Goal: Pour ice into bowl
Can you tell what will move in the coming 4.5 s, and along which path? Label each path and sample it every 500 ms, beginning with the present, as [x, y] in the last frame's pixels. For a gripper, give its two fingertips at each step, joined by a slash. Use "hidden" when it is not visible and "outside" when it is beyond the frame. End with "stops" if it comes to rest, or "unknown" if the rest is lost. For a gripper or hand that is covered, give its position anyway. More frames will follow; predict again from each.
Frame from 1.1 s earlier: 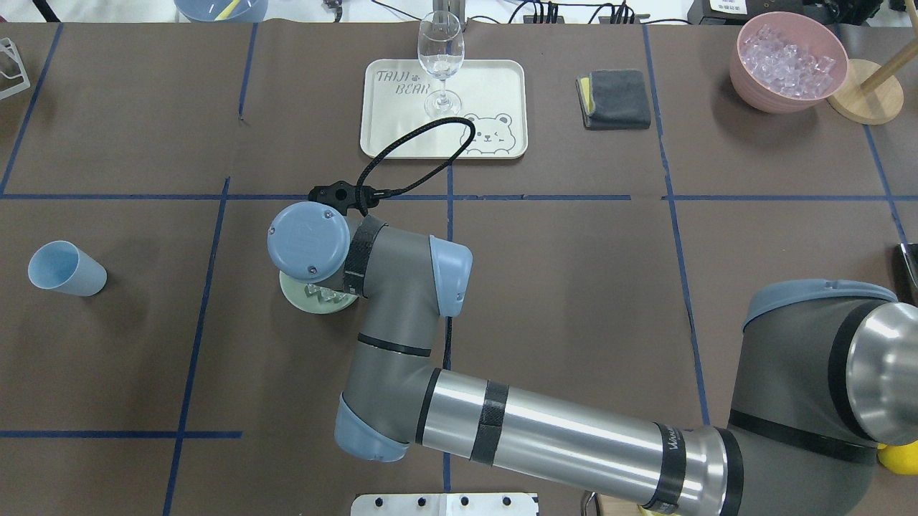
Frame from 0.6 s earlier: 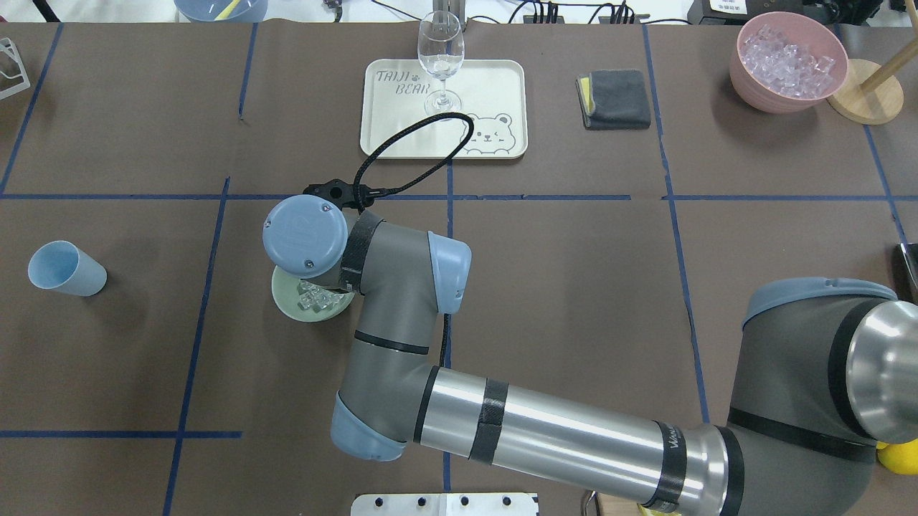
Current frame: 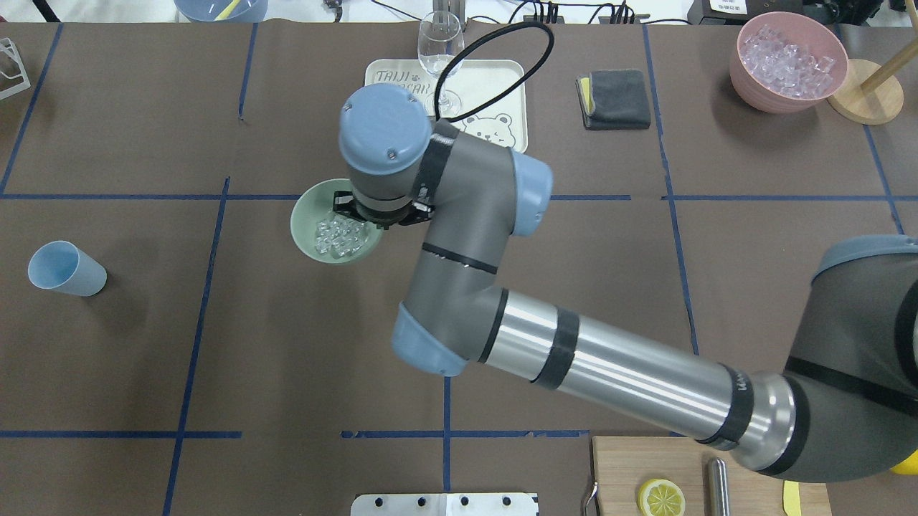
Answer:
green bowl with ice: [336, 221] [486, 204] [670, 223] [761, 270] [778, 285] stops
robot's right gripper: [379, 226]/[382, 226] [522, 200]/[524, 200] [700, 214]/[702, 213] [791, 261]/[794, 260] [805, 275]/[807, 274] [804, 258]/[828, 251] [891, 215]/outside outside outside outside

